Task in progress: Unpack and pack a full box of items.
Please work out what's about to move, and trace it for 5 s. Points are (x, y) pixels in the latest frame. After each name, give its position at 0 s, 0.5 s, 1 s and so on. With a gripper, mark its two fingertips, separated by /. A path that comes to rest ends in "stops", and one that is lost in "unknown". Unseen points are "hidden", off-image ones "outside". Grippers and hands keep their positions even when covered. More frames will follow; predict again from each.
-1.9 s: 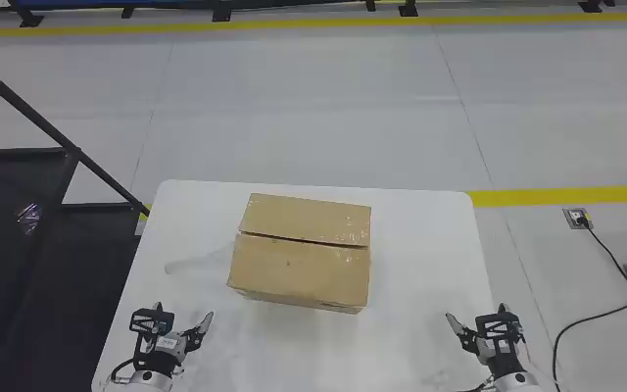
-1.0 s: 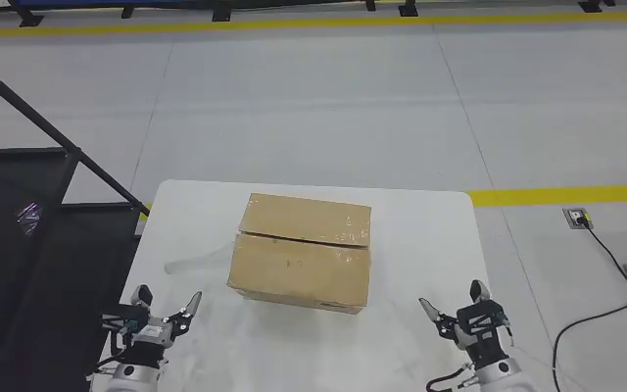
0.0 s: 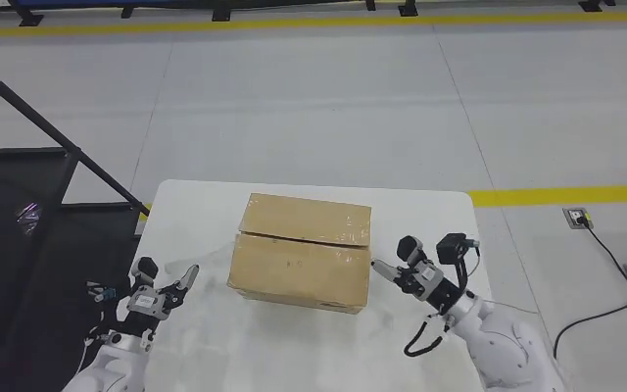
cardboard box: (301, 253) (300, 255) (299, 264) (298, 271) (298, 271) (299, 271) (299, 268) (301, 258) stops
robot's left gripper: (143, 260)/(198, 268) (147, 261)/(202, 268) (152, 254)/(208, 265) (196, 284)/(239, 322) (200, 287)/(243, 326) (200, 287)/(243, 326) (200, 287)/(243, 326) (200, 287)/(243, 326) (200, 287)/(243, 326) (149, 269)/(200, 285) (194, 260)/(241, 278)
robot's right gripper: (372, 266)/(403, 241) (360, 272)/(368, 250) (376, 330)/(360, 281) (350, 369)/(350, 313) (353, 310)/(350, 276) (346, 248)/(345, 264) (346, 196)/(352, 209) (334, 164)/(357, 182) (321, 162)/(337, 177) (274, 231)/(298, 244) (270, 234)/(296, 249)

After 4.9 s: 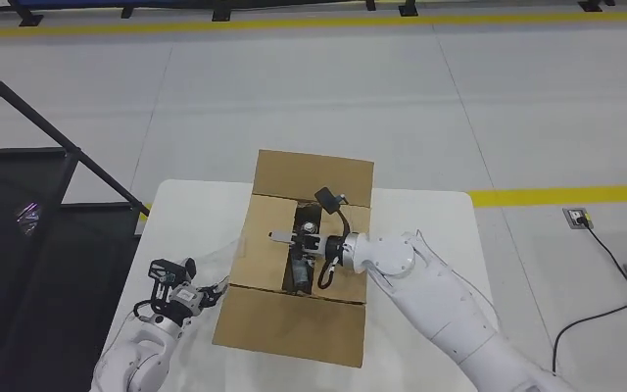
robot's left gripper: (186, 261)/(234, 277) (196, 263)/(243, 284) (160, 267)/(211, 280) (181, 262)/(233, 292) (164, 249)/(218, 266) (138, 273)/(191, 280) (140, 269)/(192, 278) (150, 232)/(212, 263) (274, 234)/(312, 265) (307, 252)/(337, 271) (325, 250)/(351, 272)
robot's right gripper: (271, 234)/(296, 247) (269, 231)/(295, 247) (259, 226)/(278, 245) (215, 222)/(243, 229) (209, 228)/(225, 231) (305, 247)/(296, 223) (348, 274)/(332, 238) (395, 275)/(372, 235) (488, 286)/(454, 257) (505, 287)/(474, 265) (505, 287)/(474, 266)

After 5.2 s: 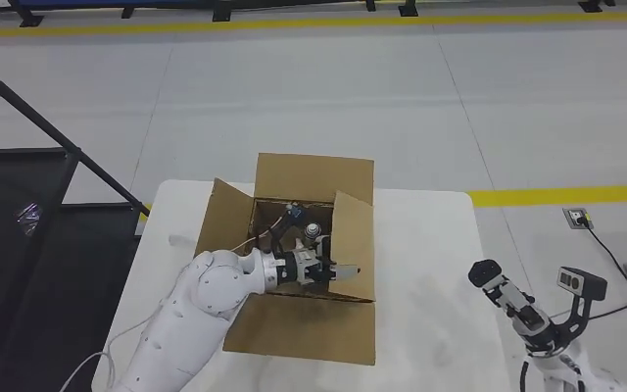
robot's left gripper: (331, 244)/(359, 271) (362, 241)/(398, 274) (386, 246)/(425, 279) (395, 242)/(435, 276) (328, 195)/(368, 239) (151, 205)/(181, 243) (98, 237)/(118, 262) (139, 236)/(162, 250) (166, 239)/(188, 247) stops
robot's right gripper: (507, 286)/(476, 263) (543, 310)/(508, 273) (591, 342)/(550, 299) (597, 341)/(555, 298) (539, 299)/(520, 259) (352, 254)/(390, 217) (304, 269)/(344, 231) (288, 265)/(332, 230) (287, 250)/(331, 227) (296, 236)/(316, 227) (295, 226)/(310, 219)

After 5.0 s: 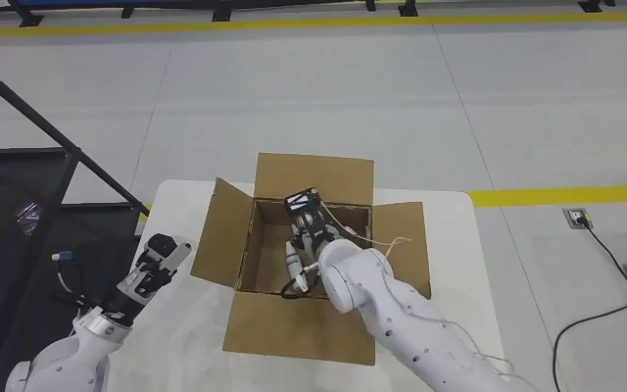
small metal can: (308, 228) (452, 233) (459, 251) (457, 259) (452, 261) hidden (452, 261) stops
solder wire spool: hidden (322, 260) (322, 260) (322, 260) (322, 260) (322, 260) (322, 260) (322, 260) (315, 249) (312, 238) (430, 255)
white spray bottle: (295, 268) (304, 264) (306, 263) (308, 263) (308, 263) (308, 263) (307, 263) (307, 263) (301, 258) stops
robot's right gripper: (295, 226)/(310, 219) (440, 223)/(461, 224) (457, 249)/(474, 252) (444, 252)/(464, 256) (440, 235)/(498, 246) (322, 251)/(370, 208) (303, 282)/(335, 240) (305, 278)/(334, 244) (309, 257)/(321, 243) (304, 249)/(318, 231) (416, 257)/(442, 251)

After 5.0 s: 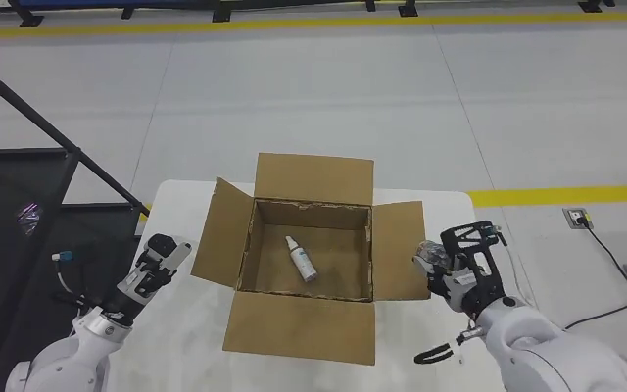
solder wire spool: (430, 255) (464, 292) (461, 296) (450, 291) (450, 291) (450, 291) hidden (450, 291) stops
white spray bottle: (302, 260) (302, 260) (302, 260) (302, 260) (302, 260) (302, 260) (302, 260) hidden (302, 260) (297, 255) (284, 243)
robot's left gripper: (166, 239)/(188, 247) (166, 239)/(188, 247) (166, 239)/(188, 247) (166, 239)/(188, 247) (166, 239)/(188, 247) (166, 239)/(188, 247) (138, 246)/(157, 249) stops
robot's right gripper: (416, 257)/(442, 251) (455, 302)/(475, 305) (446, 288)/(464, 293) (442, 288)/(460, 293) (435, 277)/(483, 291) (400, 241)/(468, 228) (273, 244)/(321, 209) (273, 267)/(317, 237) (282, 272)/(319, 250) (290, 254)/(298, 250) (277, 241)/(285, 237)

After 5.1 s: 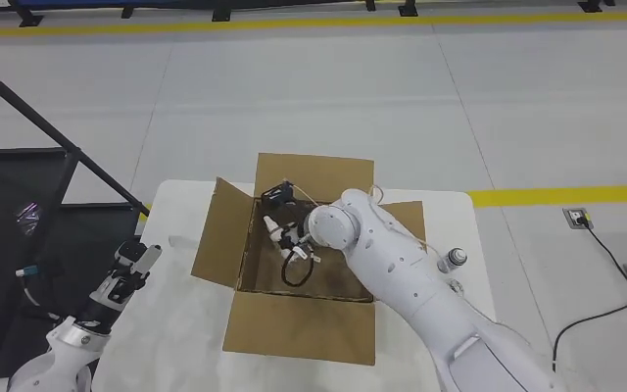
white spray bottle: (281, 240) (315, 266) (330, 258) (442, 267) (432, 307) (413, 308) (409, 307) (397, 306) (386, 304) (380, 304) (374, 304)
robot's left gripper: (138, 246)/(157, 249) (138, 245)/(157, 249) (138, 246)/(157, 249) (138, 246)/(157, 249) (138, 245)/(157, 249) (138, 245)/(157, 249) (138, 246)/(157, 249) (138, 245)/(157, 249) (138, 246)/(157, 249) (102, 248)/(120, 247) (98, 250)/(116, 248)
robot's right gripper: (277, 243)/(284, 238) (319, 265)/(328, 258) (325, 261)/(334, 255) (436, 265)/(444, 265) (426, 299)/(433, 301) (408, 299)/(415, 301) (403, 302)/(420, 306) (407, 294)/(428, 300) (453, 250)/(480, 269) (404, 237)/(439, 251) (378, 231)/(418, 242)

